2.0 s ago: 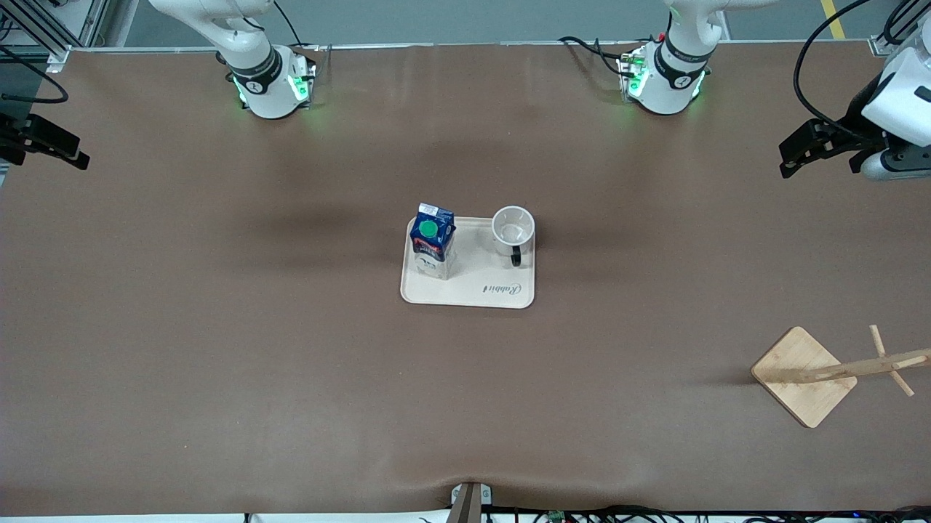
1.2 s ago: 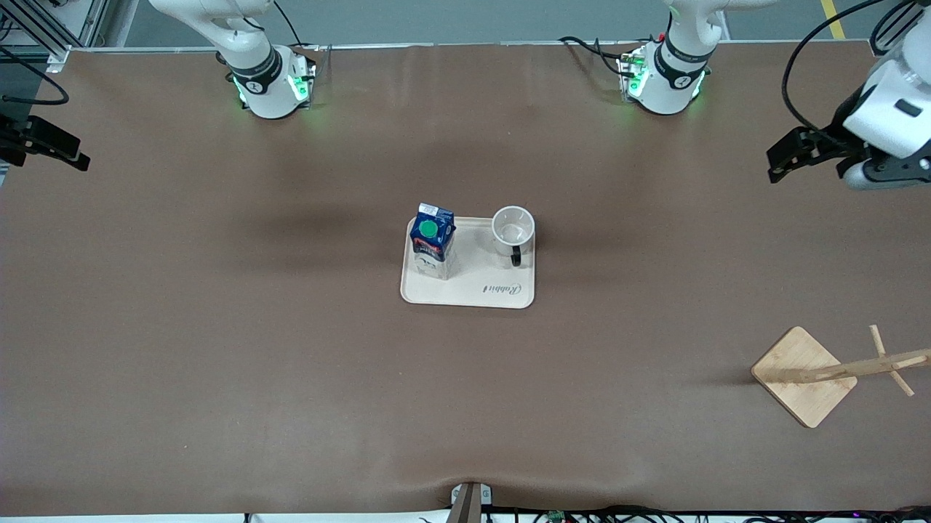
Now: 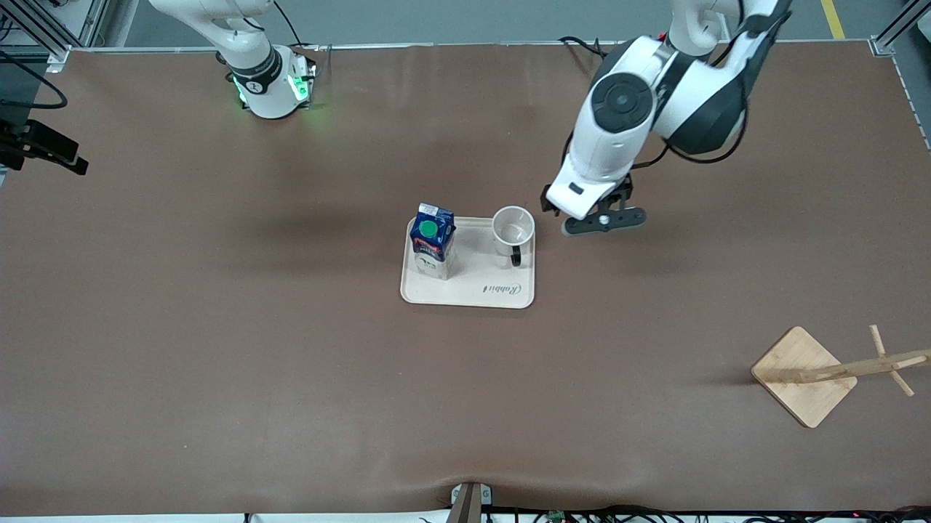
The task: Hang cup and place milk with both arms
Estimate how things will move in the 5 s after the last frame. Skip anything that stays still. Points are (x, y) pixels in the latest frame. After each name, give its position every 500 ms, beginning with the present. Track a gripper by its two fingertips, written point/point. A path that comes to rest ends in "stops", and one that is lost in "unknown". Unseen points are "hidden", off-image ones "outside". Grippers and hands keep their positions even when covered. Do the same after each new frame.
white smiley mug: (514, 232) (514, 232) (512, 232) (511, 232) (507, 238) (534, 257) (640, 283) (731, 298) (796, 325) (829, 336) (848, 342)
robot's left gripper: (557, 210)/(603, 203) (531, 222)/(571, 219) (522, 224)/(551, 222) (527, 225)/(530, 225) (523, 231)/(526, 230) (550, 246)/(553, 245) (671, 274)/(674, 274) (756, 287)/(760, 286) (815, 308)/(818, 306) (846, 318)/(848, 316) (865, 323)/(867, 320)
robot's right gripper: (24, 165)/(84, 169) (21, 169)/(81, 174) (20, 170)/(80, 175) (18, 170)/(78, 175) (18, 171)/(78, 176) (18, 172)/(78, 177) (19, 172)/(79, 177) (36, 189)/(93, 193) (73, 215)/(126, 218) (109, 221)/(162, 219) (137, 217)/(187, 213)

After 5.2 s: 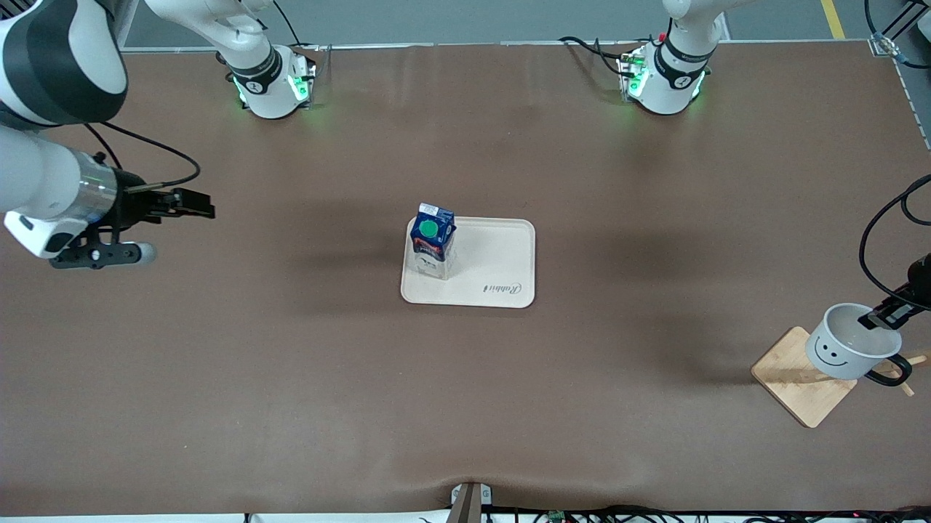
white smiley mug: (854, 343) (860, 351) (865, 358) (869, 365) (872, 372) (874, 376) (871, 364) (869, 362) (869, 363) (870, 368) (872, 372)
blue and white milk carton: (432, 241) (432, 241) (432, 241) (432, 241) (432, 241) (432, 241) (432, 241) (410, 245) (381, 250) (331, 256) (252, 261)
robot's left gripper: (866, 324)/(868, 321) (884, 323)/(886, 321) (881, 325)/(885, 322) (858, 338)/(884, 314) (826, 316)/(865, 291) (808, 270)/(853, 247) (772, 235)/(826, 221) (780, 232)/(837, 221) (784, 219)/(845, 213) (787, 195)/(850, 188) (787, 204)/(849, 197)
robot's right gripper: (161, 217)/(211, 212) (243, 212)/(291, 216) (353, 216)/(397, 229) (389, 218)/(430, 234) (408, 218)/(448, 234) (411, 219)/(450, 234) (421, 221)/(450, 232) (414, 229)/(442, 241) (379, 234)/(407, 249) (305, 234)/(335, 247) (233, 249)/(267, 257)

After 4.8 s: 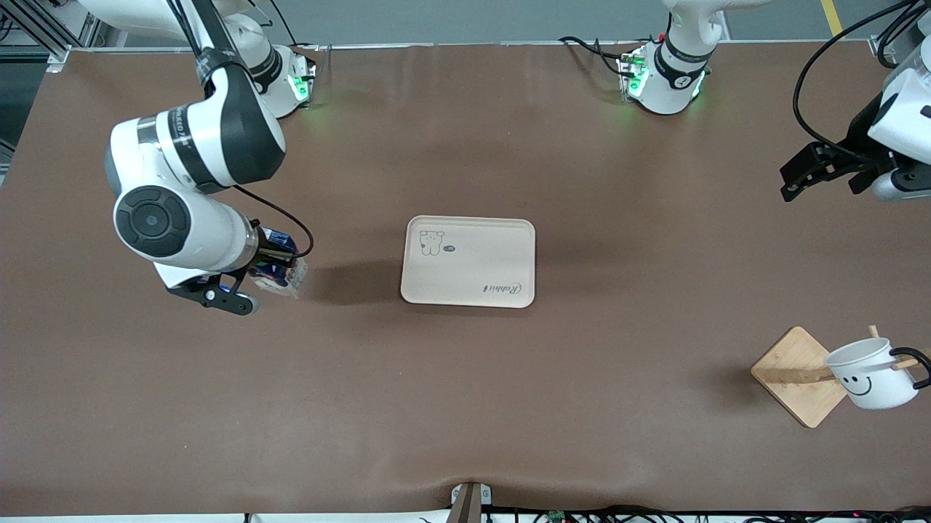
blue and white milk carton: (275, 261) (212, 262) (202, 258) (189, 251) stops
robot's right gripper: (252, 245)/(285, 256) (184, 251)/(218, 257) (187, 240)/(216, 243) (155, 237)/(183, 238) (155, 236)/(185, 238) (155, 234)/(194, 236) (153, 234)/(193, 236) (140, 238)/(181, 239) (116, 251)/(161, 250) (88, 269)/(137, 266) (59, 247)/(114, 242)

